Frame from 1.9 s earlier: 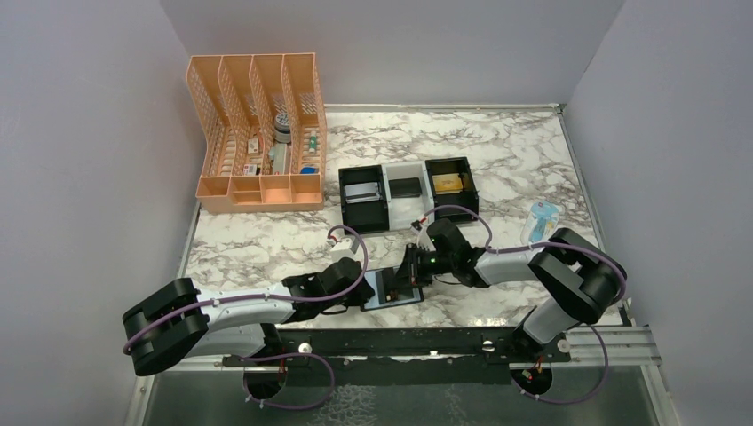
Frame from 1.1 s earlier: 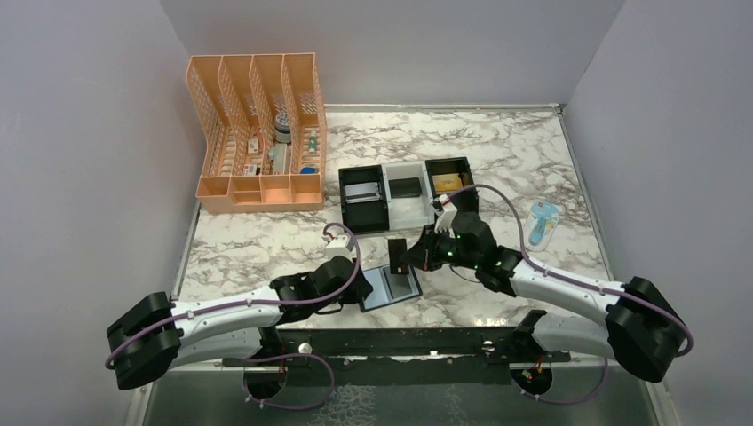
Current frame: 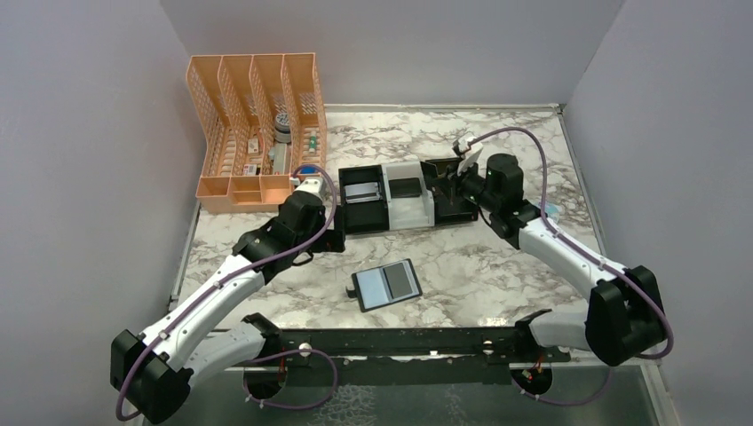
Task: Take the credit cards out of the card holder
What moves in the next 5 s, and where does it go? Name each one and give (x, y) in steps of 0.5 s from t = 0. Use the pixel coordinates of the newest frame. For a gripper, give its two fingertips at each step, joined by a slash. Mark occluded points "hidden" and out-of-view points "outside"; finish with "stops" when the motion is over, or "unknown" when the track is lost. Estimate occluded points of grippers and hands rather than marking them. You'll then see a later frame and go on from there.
black credit card: (431, 175) (415, 182) (406, 186) stops
robot's left gripper: (308, 234)/(343, 236) (296, 227)/(332, 228) (289, 226)/(325, 225) (287, 225)/(324, 225) (287, 225)/(324, 225) (287, 225)/(324, 225) (298, 228)/(334, 229) (347, 235)/(373, 236) (381, 271)/(397, 269) (384, 275)/(394, 272) (384, 278)/(390, 276)
robot's right gripper: (433, 180)/(434, 179) (407, 180)/(408, 178) (412, 178)/(412, 176) (407, 176)/(407, 174) (407, 181)/(407, 177) (408, 191)/(409, 185) (408, 186)/(410, 179) (412, 205)/(431, 193) (409, 246)/(416, 247) (406, 263)/(410, 264) (404, 274)/(408, 274)

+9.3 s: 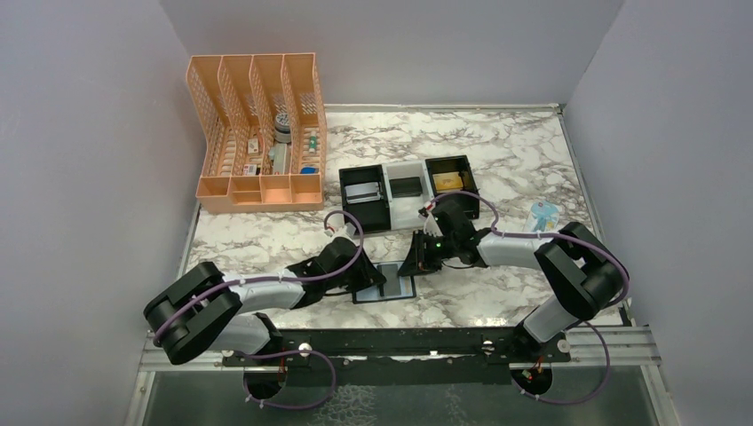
robot's left gripper: (380, 280)/(385, 278) (383, 276)/(383, 276) (382, 276)/(382, 276) (380, 277)/(382, 276) (380, 275)/(380, 275) (378, 277)/(380, 276) (381, 276)/(381, 276) (378, 276)/(378, 276) (379, 275)/(379, 275) (380, 276)/(380, 276) (370, 269)/(370, 269)

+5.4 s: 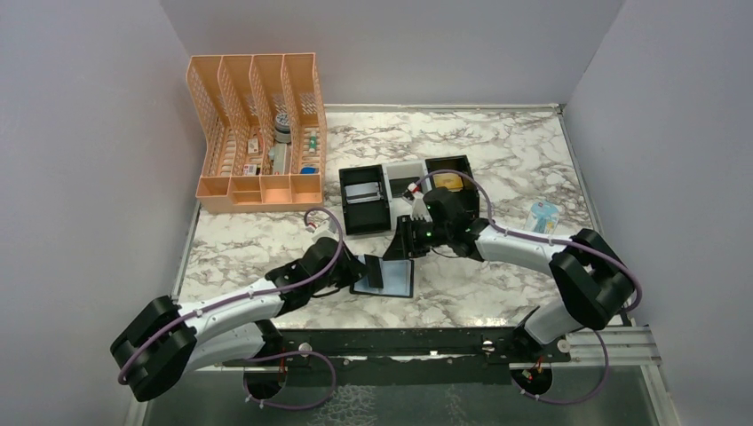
black credit card: (373, 271) (371, 262) (367, 246) (380, 246) (384, 246) (385, 243) (386, 242) (386, 242) (386, 242) (390, 233) (397, 219)
robot's left gripper: (369, 268)/(369, 268) (366, 260)/(366, 260) (362, 245)/(362, 245) (374, 245)/(374, 245) (378, 244)/(378, 244) (378, 241)/(378, 241) (379, 239)/(379, 239) (378, 242)/(378, 242) (378, 240)/(378, 240) (373, 242)/(383, 240) (355, 246)/(376, 241)
robot's right gripper: (384, 258)/(390, 257) (387, 257)/(395, 257) (401, 238)/(407, 240) (400, 237)/(403, 238) (395, 240)/(397, 241) (392, 240)/(392, 240) (390, 240)/(390, 241) (390, 239)/(389, 240) (387, 240)/(387, 240) (389, 233)/(389, 233) (412, 207)/(413, 207)

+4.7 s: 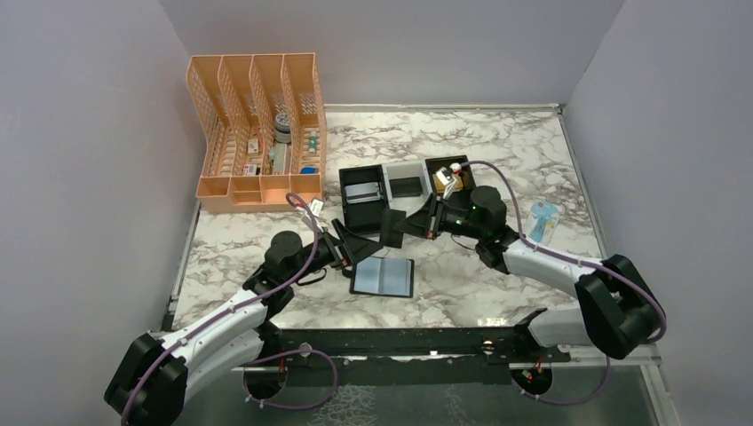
black credit card: (393, 228) (399, 215) (405, 201) (409, 190) stops
robot's left gripper: (368, 247)/(381, 243) (351, 247)/(374, 243) (345, 249)/(372, 246) (340, 250)/(368, 247) (338, 248)/(367, 245) (338, 248)/(367, 245) (339, 249)/(367, 246) (339, 249)/(367, 246) (339, 249)/(367, 246) (344, 248)/(372, 247) (346, 250)/(373, 250)
robot's right gripper: (394, 226)/(395, 226) (420, 198)/(422, 198) (416, 187)/(417, 187) (409, 178)/(410, 177) (407, 177)/(408, 176) (403, 177)/(404, 176) (402, 182)/(403, 180) (402, 186)/(403, 181) (402, 190)/(403, 185) (401, 190)/(402, 185) (405, 176)/(411, 171)

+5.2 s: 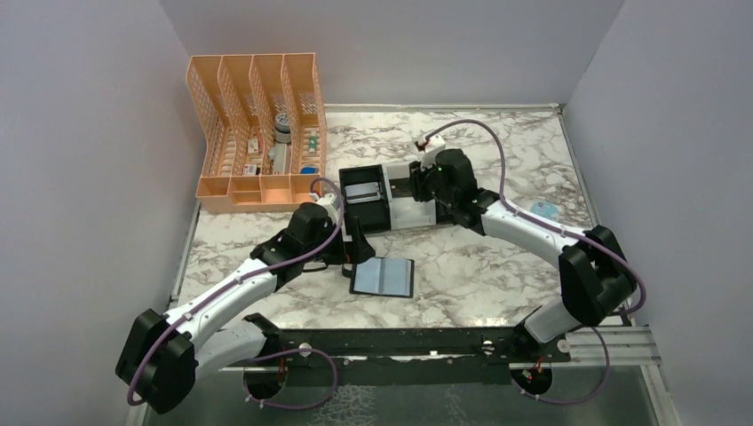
robot's left gripper: (347, 252)/(374, 252) (348, 256)/(375, 256) (348, 258)/(374, 259) (351, 265)/(371, 266) (355, 263)/(375, 265) (356, 273)/(374, 275) (357, 275)/(364, 276) (359, 279)/(363, 280) (364, 278)/(367, 279) (364, 279)/(368, 280) (355, 269)/(363, 269)
robot's right gripper: (407, 183)/(416, 180) (402, 227)/(422, 225) (397, 250)/(413, 252) (396, 264)/(409, 268) (394, 266)/(407, 270) (392, 265)/(404, 269) (393, 265)/(404, 270) (388, 266)/(398, 271) (383, 262)/(391, 266) (377, 262)/(385, 266) (372, 261)/(382, 265)

